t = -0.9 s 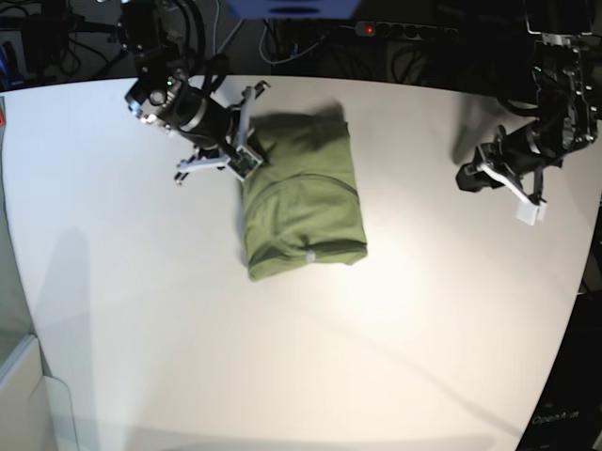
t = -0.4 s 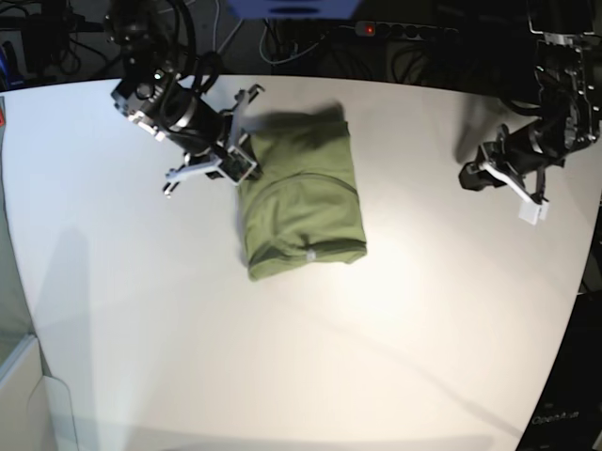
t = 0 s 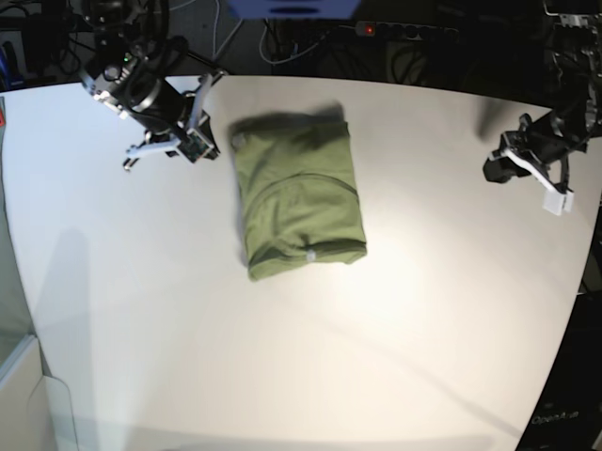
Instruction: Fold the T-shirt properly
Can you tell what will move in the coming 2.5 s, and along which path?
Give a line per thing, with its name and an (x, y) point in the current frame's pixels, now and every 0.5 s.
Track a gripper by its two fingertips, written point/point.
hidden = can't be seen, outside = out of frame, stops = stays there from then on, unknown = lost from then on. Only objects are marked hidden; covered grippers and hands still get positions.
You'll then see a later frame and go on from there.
robot's left gripper: (491, 182)/(489, 182) (494, 148)/(493, 148) (463, 67)/(461, 66) (428, 21)/(426, 20) (392, 31)/(390, 31) (373, 25)/(371, 25)
robot's right gripper: (205, 165)/(204, 165) (136, 116)/(135, 117) (121, 65)/(120, 65) (147, 26)/(146, 26) (167, 19)/(167, 19) (162, 25)/(162, 25)

